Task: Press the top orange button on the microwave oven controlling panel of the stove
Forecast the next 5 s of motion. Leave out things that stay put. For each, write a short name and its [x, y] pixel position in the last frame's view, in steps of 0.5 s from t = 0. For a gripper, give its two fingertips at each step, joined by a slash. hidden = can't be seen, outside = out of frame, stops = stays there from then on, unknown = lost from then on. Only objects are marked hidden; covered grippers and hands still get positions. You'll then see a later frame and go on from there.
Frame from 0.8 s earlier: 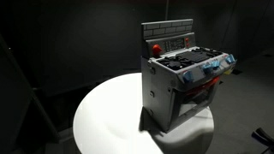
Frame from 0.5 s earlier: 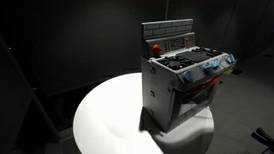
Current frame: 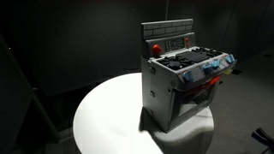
black robot gripper: outside [263, 19]/[272, 17] [235, 22]/[246, 20] [211, 25]/[222, 22] [202, 27]/[214, 24] [200, 29]/[213, 26] [198, 31]/[211, 27] [196, 34]/[210, 30] [195, 38]/[209, 34] [193, 40]/[207, 36] [191, 40]/[204, 36]

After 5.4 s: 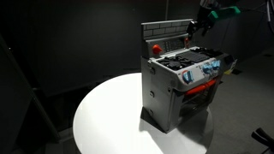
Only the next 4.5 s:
black robot gripper: [189, 40]/[203, 36] [189, 40]/[202, 36] [188, 41]/[201, 37] [188, 42]/[201, 38] [187, 42]/[200, 38] [190, 42]/[204, 38] [201, 43]/[217, 39] [214, 44]/[231, 41] [228, 44]/[247, 41] [236, 45]/[256, 41]

